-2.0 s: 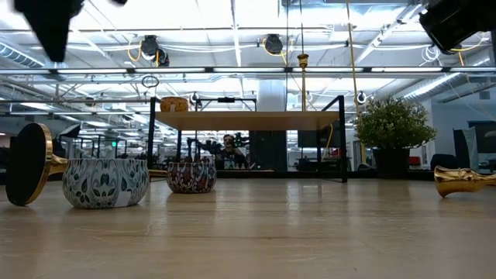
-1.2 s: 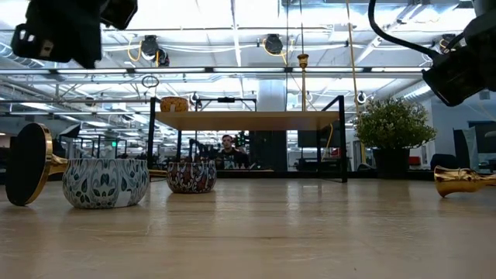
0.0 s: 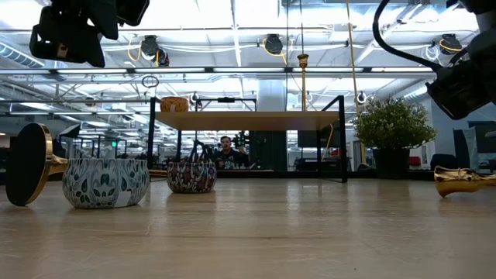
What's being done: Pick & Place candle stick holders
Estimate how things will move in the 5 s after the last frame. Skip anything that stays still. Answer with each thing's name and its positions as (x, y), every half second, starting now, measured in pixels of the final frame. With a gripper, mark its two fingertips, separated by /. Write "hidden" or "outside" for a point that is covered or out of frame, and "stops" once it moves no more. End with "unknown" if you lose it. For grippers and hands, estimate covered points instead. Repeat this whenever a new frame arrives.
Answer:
gold candlestick holder: (474, 181) (474, 181) (473, 181) (471, 181) (468, 182) (466, 182) (454, 158) (391, 78) (318, 16) (311, 26) (309, 41)
robot's left gripper: (102, 65)/(113, 36) (100, 65)/(110, 35) (100, 65)/(110, 35) (103, 66)/(113, 37) (103, 66)/(113, 36) (101, 65)/(111, 35) (102, 65)/(112, 36) (103, 65)/(112, 36) (119, 57)/(128, 26) (170, 52)/(185, 24) (203, 52)/(216, 30)
robot's right gripper: outside outside outside outside outside outside outside (385, 45)/(386, 49) outside (309, 27)/(310, 28) (304, 48)/(304, 49)

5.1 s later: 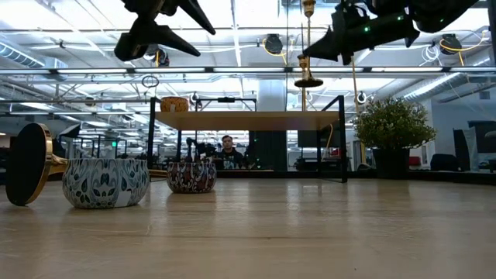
gold candlestick holder: (308, 44) (303, 71) (303, 70) (307, 73) (309, 76) stops
robot's right gripper: (306, 51)/(307, 52) (301, 77)/(301, 78) (300, 78)/(300, 79) (306, 80)/(306, 80) (307, 83)/(308, 84) (308, 85)/(308, 86) stops

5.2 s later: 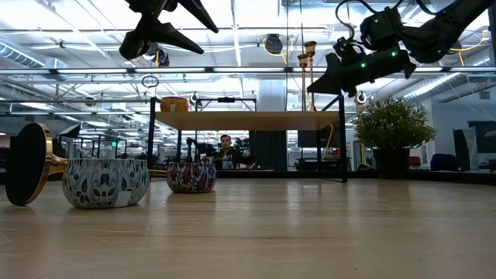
robot's left gripper: (207, 50)/(220, 29) (208, 50)/(220, 29) (208, 50)/(221, 28) (210, 47)/(222, 26) (210, 47)/(223, 25) (212, 43)/(224, 20) stops
robot's right gripper: (310, 89)/(311, 89) (312, 88)/(312, 88) (310, 84)/(310, 84) (310, 86)/(310, 86) (309, 87)/(310, 87) (309, 86)/(309, 87) (307, 88)/(308, 89) (308, 89)/(308, 89) (308, 91)/(310, 92) (315, 81)/(317, 82) (316, 80)/(318, 82)

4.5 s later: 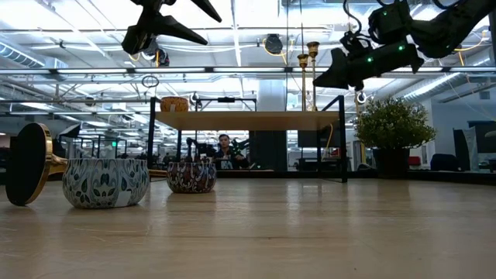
robot's right gripper: (315, 81)/(317, 82) (316, 80)/(318, 82) (315, 80)/(317, 82) (316, 83)/(318, 84) (316, 83)/(318, 85) (314, 87)/(316, 88) (313, 87)/(315, 88) (313, 86)/(315, 88) (312, 86)/(314, 87) (311, 89)/(313, 90) (308, 88)/(310, 90)

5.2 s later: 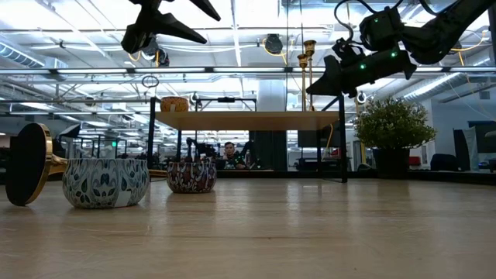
robot's left gripper: (210, 40)/(222, 17) (211, 41)/(223, 19) (211, 41)/(223, 19) (214, 37)/(225, 13) outside outside outside (120, 38)/(117, 1) (120, 82)/(94, 52) (183, 117)/(221, 102) (176, 140)/(226, 129)
robot's right gripper: (309, 90)/(311, 91) (308, 89)/(311, 90) (307, 85)/(314, 90) (326, 74)/(333, 85) outside/(366, 4) outside outside outside/(333, 22) outside outside outside

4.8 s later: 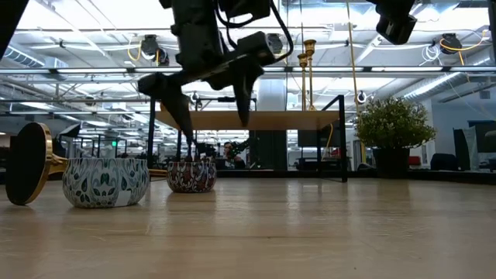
robot's left gripper: (188, 140)/(240, 124) (173, 145)/(219, 137) (173, 155)/(220, 150) (178, 160)/(224, 155) (175, 171)/(222, 167) (182, 148)/(225, 140) (174, 148)/(215, 144) (168, 149)/(209, 146) (165, 160)/(208, 155) (168, 160)/(212, 154) (169, 160)/(211, 155)

